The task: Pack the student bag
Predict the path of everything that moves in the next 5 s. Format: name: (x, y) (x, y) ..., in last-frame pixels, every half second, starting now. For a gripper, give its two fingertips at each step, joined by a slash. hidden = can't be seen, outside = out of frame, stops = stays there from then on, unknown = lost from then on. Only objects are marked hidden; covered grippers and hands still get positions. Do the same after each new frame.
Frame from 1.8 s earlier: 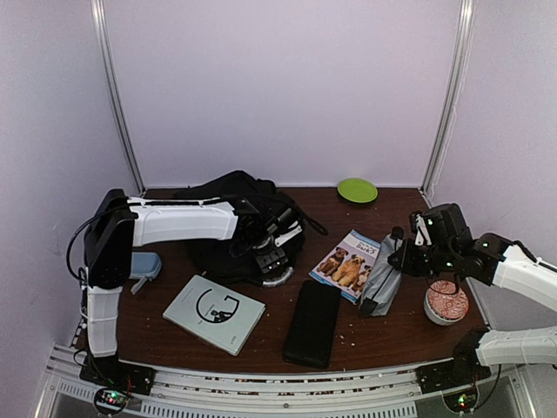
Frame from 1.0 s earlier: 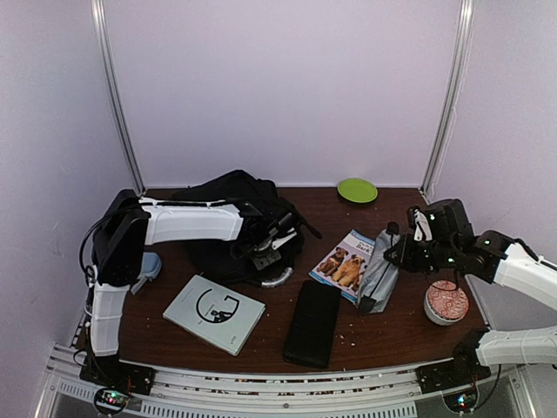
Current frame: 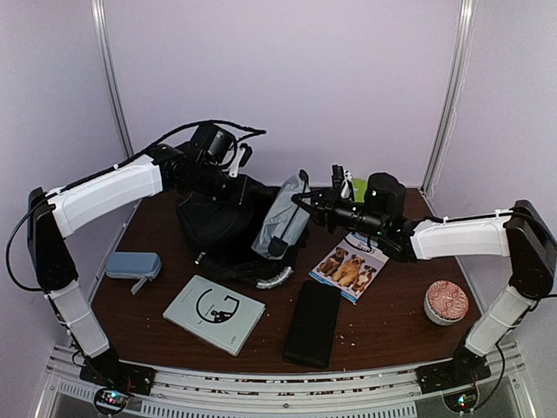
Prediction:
black backpack: (240, 229) (240, 230) (241, 232) (243, 233) (243, 233) (246, 232) (248, 231) (246, 235) (245, 240) stops
gray zippered pouch: (282, 219) (283, 238) (281, 250) (278, 253) (277, 253) (270, 239) (266, 232) (280, 238) (284, 250) stops
left gripper: (251, 199)/(248, 202) (255, 204)/(252, 207) (260, 208)/(257, 211) (263, 210)/(260, 212) (263, 210)/(260, 212) (265, 197)/(263, 199) (266, 188)/(264, 191) (262, 194)/(260, 197) (263, 207)/(261, 210) stops
right gripper: (292, 197)/(294, 200) (292, 218)/(294, 221) (292, 229)/(294, 234) (289, 232)/(292, 238) (280, 251)/(283, 256) (271, 235)/(273, 240) (266, 225)/(268, 231) (283, 236)/(285, 242) (293, 244)/(295, 251) (290, 234)/(293, 243) (285, 235)/(289, 244)

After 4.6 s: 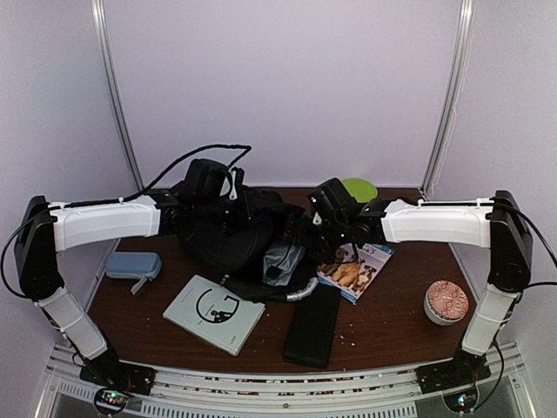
black backpack: (245, 240) (245, 240) (245, 240) (244, 238) (244, 232) (244, 227) (245, 225) (247, 230) (250, 232) (251, 232) (247, 225)
gray zippered pouch: (285, 253) (283, 254) (282, 255) (278, 251) (270, 240) (261, 229) (259, 225) hidden hidden hidden hidden
left gripper: (265, 211)/(263, 213) (265, 211)/(263, 214) (265, 211)/(263, 214) (264, 207)/(262, 209) (261, 193)/(260, 196) (259, 180)/(258, 183) (260, 177)/(259, 180) (266, 180)/(265, 183) (275, 179)/(274, 182) (274, 178)/(273, 180) (258, 168)/(257, 171)
right gripper: (289, 233)/(292, 241) (285, 236)/(289, 244) (280, 239)/(285, 247) (275, 238)/(280, 245) (269, 230)/(272, 236) (262, 222)/(265, 227) (261, 219)/(264, 224) (254, 228)/(256, 233) (248, 230)/(250, 235) (256, 230)/(259, 235) (264, 216)/(267, 224)

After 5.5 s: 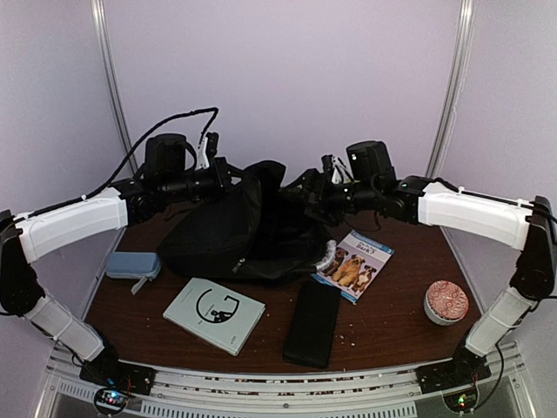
black backpack: (246, 230) (238, 243) (226, 249) (254, 190) (255, 187) (247, 213) (242, 232) stops
left gripper: (250, 177)/(249, 179) (235, 192)/(234, 195) (220, 199)/(219, 202) (224, 149)/(224, 153) (220, 154)/(219, 157) (231, 180)/(230, 183) (240, 202)/(239, 206) (246, 218)/(245, 221) (247, 219)/(246, 222) (244, 219)/(242, 223) (250, 213)/(247, 221)
right gripper: (280, 189)/(286, 199) (297, 227)/(301, 236) (289, 239)/(293, 245) (294, 169)/(296, 173) (296, 165)/(298, 170) (313, 195)/(319, 201) (340, 230)/(347, 239) (362, 264)/(369, 274) (368, 265)/(374, 274) (377, 266)/(385, 278) (367, 267)/(376, 283)

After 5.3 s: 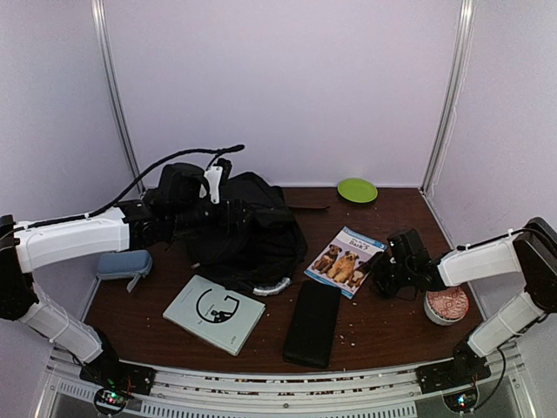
dog picture book: (346, 261) (345, 260) (345, 259) (345, 260) (346, 261) (346, 261) (346, 261) (346, 261) (350, 263) (353, 264) (361, 257)
left gripper: (253, 210)/(251, 220) (255, 211)/(252, 222) (258, 213)/(255, 224) (296, 205)/(292, 215) (333, 196)/(328, 207) (331, 210)/(327, 222) (331, 226)/(325, 239) (334, 244)/(327, 253) (338, 252)/(332, 258) (337, 257)/(332, 263) (337, 238)/(333, 245)
right gripper: (360, 267)/(370, 286) (357, 269)/(366, 284) (359, 271)/(365, 282) (370, 262)/(377, 272) (381, 252)/(390, 263) (378, 247)/(387, 259) (375, 246)/(385, 259) (372, 251)/(383, 265) (371, 255)/(382, 268) (374, 261)/(382, 269) (379, 251)/(384, 255)

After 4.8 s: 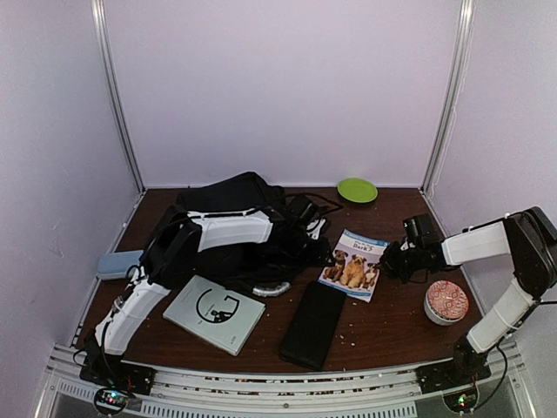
dog picture book: (355, 265) (368, 249) (359, 207) (329, 189) (315, 196) (307, 185) (276, 119) (279, 121) (282, 126) (326, 153) (342, 198)
left gripper: (336, 259)/(331, 265) (339, 212)/(335, 221) (294, 175)/(298, 182) (286, 170)/(291, 173) (294, 170)/(297, 171) (284, 162)/(287, 164) (249, 104)/(252, 106) (251, 107)/(254, 109) (252, 109)/(256, 110) (240, 147)/(247, 150) (252, 210)/(252, 213)
right gripper: (376, 264)/(381, 269) (383, 235)/(387, 239) (379, 191)/(382, 194) (360, 180)/(362, 182) (347, 185)/(350, 186) (348, 179)/(354, 177) (340, 181)/(342, 197) (333, 146)/(329, 170) (318, 146)/(320, 153) (355, 168)/(358, 171) (367, 208)/(369, 211)

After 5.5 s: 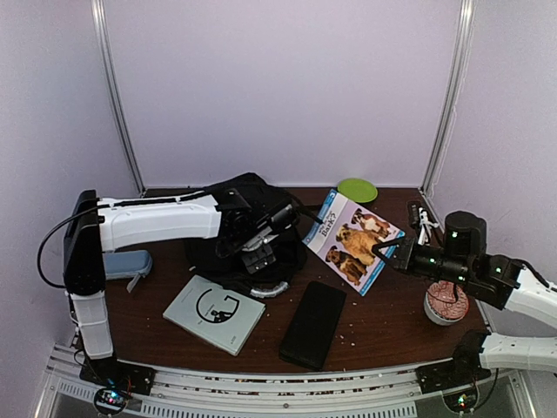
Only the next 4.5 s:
black backpack: (243, 233) (243, 235) (247, 240) (249, 242) (250, 243) (243, 239) stops
dog picture book: (352, 241) (344, 248) (312, 260) (292, 246) (278, 239) (262, 236) (259, 240) (259, 246) (254, 246) (250, 243)
left gripper: (266, 273)/(259, 276) (261, 240)/(257, 241) (266, 214)/(262, 216) (268, 215)/(265, 216) (270, 216)/(266, 218) (264, 214)/(260, 216) stops
right gripper: (372, 248)/(375, 251) (365, 253)/(367, 256) (336, 260)/(339, 262) (311, 247)/(314, 250) (295, 241)/(298, 244) (276, 238)/(279, 241) (274, 245)/(277, 248) (276, 254)/(280, 258) (271, 249)/(275, 253) (265, 239)/(268, 245)

